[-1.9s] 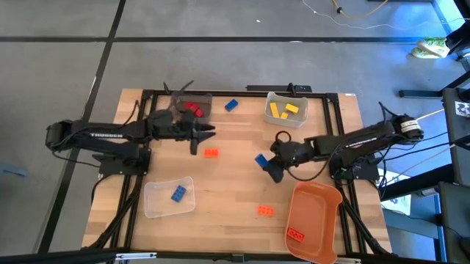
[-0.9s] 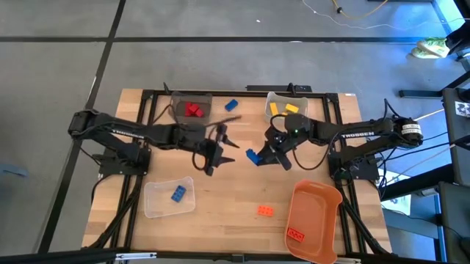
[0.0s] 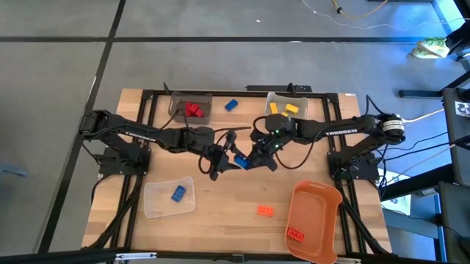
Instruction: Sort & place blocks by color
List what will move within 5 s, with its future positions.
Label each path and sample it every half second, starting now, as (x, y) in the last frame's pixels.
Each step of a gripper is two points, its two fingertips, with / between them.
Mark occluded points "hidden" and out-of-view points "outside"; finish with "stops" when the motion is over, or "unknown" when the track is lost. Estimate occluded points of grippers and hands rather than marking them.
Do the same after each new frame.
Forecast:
blue block: (242, 161) (241, 165) (217, 153) (201, 131) (201, 131) (197, 148) (184, 174) (167, 198) (159, 207) stops
robot's left gripper: (246, 158)/(242, 168) (243, 164)/(241, 168) (218, 152)/(217, 156) (204, 132)/(204, 135) (203, 132)/(202, 135) (203, 136)/(202, 139) (164, 186)/(164, 189) (165, 189)/(165, 200) (186, 157)/(187, 171) (205, 120)/(206, 132) (208, 126)/(208, 137)
robot's right gripper: (246, 168)/(245, 164) (246, 169)/(246, 166) (271, 162)/(273, 154) (270, 148)/(269, 141) (272, 131)/(269, 116) stops

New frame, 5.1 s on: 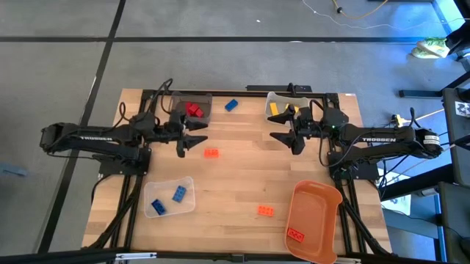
blue block: (231, 105) (231, 105) hidden hidden hidden (230, 109) (228, 115) hidden (215, 146) stops
dark gray bin with red blocks: (190, 108) (190, 108) (189, 108) (186, 108) (183, 107) stops
robot's left gripper: (208, 126)/(208, 137) (218, 115)/(223, 123) (243, 104)/(245, 105) (236, 108)/(236, 108) (229, 103)/(229, 103) (228, 112)/(228, 112) (218, 129)/(218, 129) (213, 144)/(213, 144) (217, 132)/(218, 133) (215, 129)/(221, 137) (215, 138)/(223, 145)

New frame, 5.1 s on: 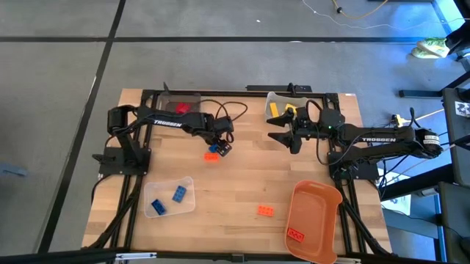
blue block: (215, 147) hidden hidden hidden (213, 127) (208, 129) (198, 146) (181, 180) (173, 200) hidden (173, 202)
robot's left gripper: (215, 139)/(223, 147) (216, 139)/(224, 146) (217, 144)/(224, 151) (221, 139)/(224, 143) (222, 120)/(223, 125) (210, 125)/(210, 129) (210, 126)/(210, 131) (195, 167)/(196, 171) (169, 202)/(171, 209) (167, 191)/(170, 204) (198, 141)/(201, 155)

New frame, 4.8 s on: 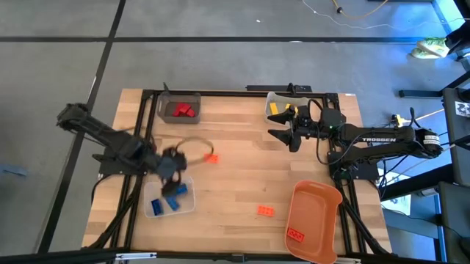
orange block: (211, 158) (211, 158) (211, 158) (211, 158) (211, 158) (211, 158) (212, 156) (215, 151) (218, 147) (222, 146) (225, 149)
robot's left gripper: (184, 173)/(184, 187) (215, 129)/(217, 140) (216, 140)/(216, 154) (216, 138)/(216, 152) (215, 139)/(216, 153) (212, 142)/(214, 154) (210, 154)/(208, 166) (209, 156)/(208, 166) (215, 152)/(215, 158) (219, 147)/(220, 153) (223, 150)/(223, 155)
robot's right gripper: (268, 130)/(268, 118) (268, 131)/(268, 117) (268, 131)/(268, 117) (268, 131)/(268, 117) (268, 131)/(268, 117) (268, 131)/(268, 117) (268, 132)/(268, 118) (267, 132)/(267, 118) (265, 131)/(265, 122) (243, 144)/(248, 148) (226, 149)/(232, 152)

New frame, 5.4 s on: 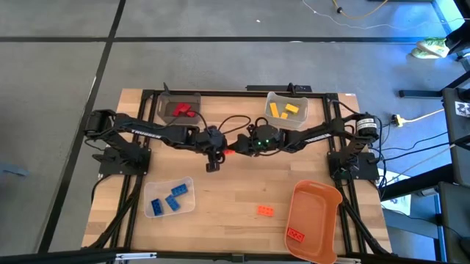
orange block: (228, 150) (228, 151) (228, 152) (228, 150) (230, 148) (255, 141) (254, 133) (254, 131) (253, 131) (253, 132) (267, 151)
robot's left gripper: (224, 150)/(225, 155) (226, 149)/(227, 155) (226, 149)/(227, 155) (226, 149)/(227, 155) (225, 142)/(226, 156) (221, 130)/(222, 141) (211, 123)/(210, 132) (211, 127)/(210, 138) (212, 131)/(209, 142) stops
robot's right gripper: (227, 148)/(233, 151) (227, 149)/(233, 152) (227, 149)/(233, 152) (229, 149)/(231, 150) (231, 148)/(233, 148) (254, 141)/(256, 140) (258, 132)/(258, 131) stops

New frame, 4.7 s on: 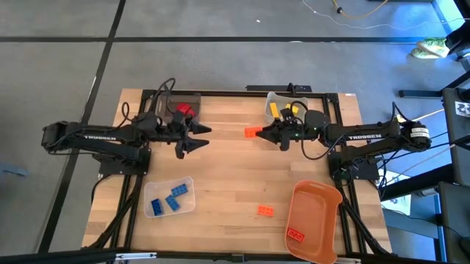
orange block: (253, 132) (276, 164) (298, 195) (311, 214) hidden (303, 219) stops
robot's right gripper: (256, 133)/(255, 131) (257, 141)/(256, 140) (288, 199)/(288, 197) (309, 216)/(312, 213) (308, 216)/(312, 211) (311, 229)/(314, 222) (267, 181)/(266, 174) (254, 141)/(256, 133) (243, 153)/(245, 146) (231, 162)/(233, 158) (243, 188)/(244, 182)

